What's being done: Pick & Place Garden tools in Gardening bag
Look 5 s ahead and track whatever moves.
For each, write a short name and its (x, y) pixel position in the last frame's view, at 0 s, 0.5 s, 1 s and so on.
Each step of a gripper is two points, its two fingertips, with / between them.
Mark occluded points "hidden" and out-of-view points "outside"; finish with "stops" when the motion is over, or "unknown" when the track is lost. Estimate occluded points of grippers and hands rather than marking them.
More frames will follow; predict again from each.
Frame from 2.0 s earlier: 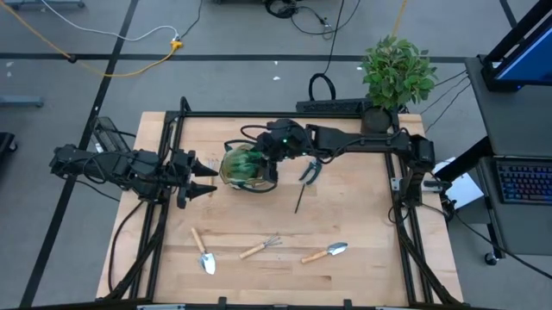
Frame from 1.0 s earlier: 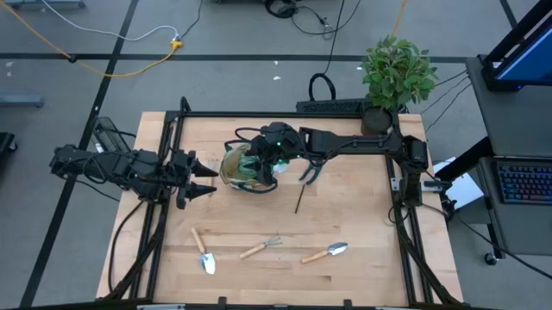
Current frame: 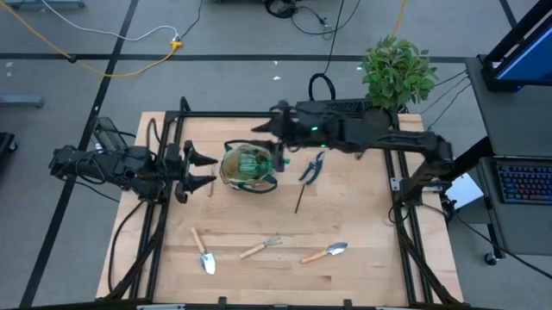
green spray bottle: (256, 164) (256, 164) (256, 164) (256, 164) (256, 164) (256, 164) (256, 162) (250, 158) (246, 151) (240, 157) (242, 157)
robot's left gripper: (218, 161)/(216, 176) (216, 156)/(213, 172) (218, 160)/(216, 175) (223, 163)/(221, 177) (223, 163)/(221, 177) (223, 162)/(221, 177) (223, 162)/(221, 177) (223, 162)/(220, 177) (221, 159)/(218, 173) (212, 148)/(207, 163) (212, 148)/(207, 163)
robot's right gripper: (252, 140)/(253, 131) (291, 148)/(292, 139) (311, 168)/(313, 159) (299, 172)/(303, 156) (286, 169)/(290, 153) (278, 166)/(282, 154) (279, 163)/(282, 155) (273, 160)/(274, 157) (272, 154)/(273, 151) (262, 162)/(261, 160) (261, 162)/(259, 162)

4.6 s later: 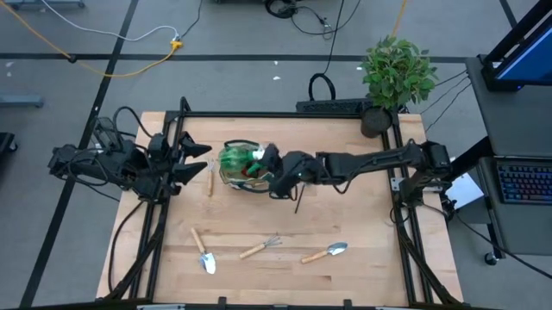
green spray bottle: (238, 158) (242, 157) (244, 164) (242, 168) (242, 170) stops
robot's left gripper: (212, 148)/(207, 163) (212, 148)/(207, 163) (212, 148)/(207, 163) (212, 148)/(207, 163) (212, 148)/(207, 163) (212, 148)/(208, 164) (216, 152)/(212, 168) (216, 153)/(213, 169) (216, 153)/(213, 169) (221, 157)/(221, 173) (218, 152)/(220, 167)
robot's right gripper: (260, 163)/(259, 162) (262, 162)/(260, 162) (264, 168)/(262, 169) (262, 173)/(258, 175) (255, 166)/(251, 166) (252, 156)/(248, 155) (276, 159)/(274, 156) (307, 164)/(306, 161) (314, 170)/(312, 165) (319, 181)/(315, 171) (317, 186)/(311, 177)

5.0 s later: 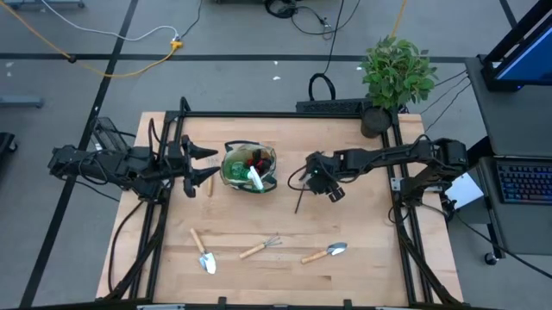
dark green pruning shears: (312, 169) (312, 169) (312, 169) hidden (306, 160) (299, 142) (289, 131) (270, 132) (255, 140) (246, 144) (247, 145)
robot's right gripper: (317, 186)/(311, 177) (314, 184)/(309, 174) (311, 183)/(309, 178) (310, 183)/(309, 181) (302, 167)/(302, 164) (299, 148)/(299, 146) (290, 129)/(290, 127) (272, 128)/(272, 127) (256, 138)/(256, 136) (245, 144)/(245, 141) (245, 144)/(245, 141)

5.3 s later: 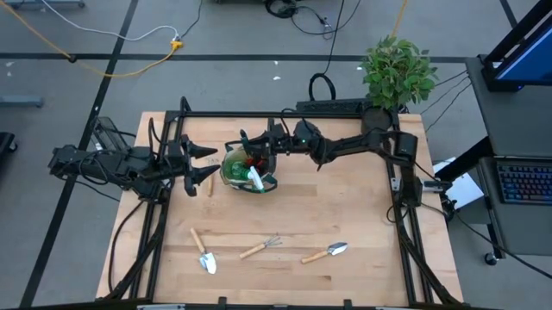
robot's left gripper: (218, 151)/(220, 165) (217, 149)/(220, 164) (217, 148)/(220, 162) (217, 148)/(220, 162) (217, 148)/(220, 162) (217, 148)/(220, 162) (217, 148)/(221, 163) (220, 150)/(225, 163) (218, 154)/(224, 164) (207, 162)/(215, 170) (194, 165)/(205, 171)
robot's right gripper: (244, 144)/(244, 142) (243, 142)/(244, 139) (243, 146)/(244, 141) (242, 149)/(243, 141) (249, 148)/(249, 138) (272, 151)/(271, 140) (293, 151)/(292, 139) (316, 150)/(316, 138) (340, 147)/(341, 137) (352, 147)/(353, 136) (352, 144)/(354, 134)

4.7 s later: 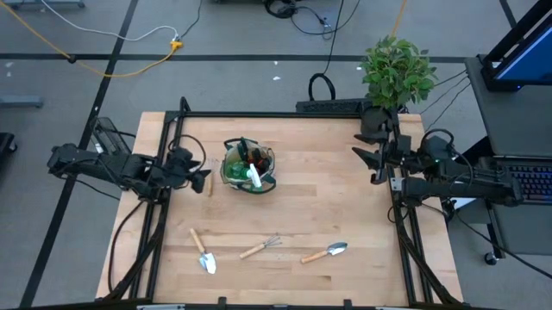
wooden-handled hand rake: (211, 177) (211, 177) (211, 177) (211, 177) (211, 177) (211, 177) (211, 177) (206, 175) (200, 161) (204, 143) (225, 139)
robot's left gripper: (201, 163)/(211, 171) (193, 165)/(204, 171) (198, 171)/(204, 183) (197, 179)/(209, 184) (200, 181)/(212, 185) (198, 185)/(210, 190) (204, 191)/(209, 192) (191, 192)/(194, 192) (199, 180)/(202, 180) (202, 155)/(204, 154) (229, 155)/(231, 154)
robot's right gripper: (352, 147)/(353, 136) (352, 144)/(354, 134) (352, 144)/(354, 134) (352, 144)/(353, 134) (352, 144)/(354, 134) (352, 144)/(354, 134) (352, 144)/(354, 134) (352, 144)/(354, 134) (352, 144)/(353, 134) (332, 146)/(335, 135) (298, 152)/(300, 140)

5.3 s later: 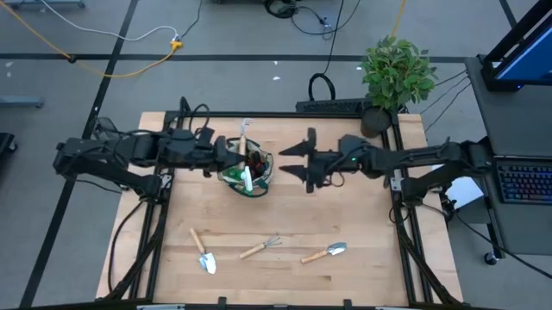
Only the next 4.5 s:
wooden-handled hand rake: (243, 144) (258, 152) (269, 156) (271, 154) (272, 153) (272, 152) (272, 148) (266, 142) (257, 140) (252, 140)
robot's left gripper: (244, 159)/(246, 158) (258, 172)/(259, 170) (268, 171)/(269, 170) (270, 166)/(271, 164) (269, 162)/(271, 160) (267, 156)/(272, 152) (247, 133)/(253, 135) (213, 125)/(221, 129) stops
robot's right gripper: (279, 166)/(279, 153) (266, 163)/(266, 150) (265, 162)/(264, 149) (265, 160)/(264, 153) (267, 155)/(267, 151) (268, 153)/(268, 149) (265, 151)/(266, 146) (265, 138)/(265, 134) (246, 131)/(246, 128) (242, 135)/(243, 132)

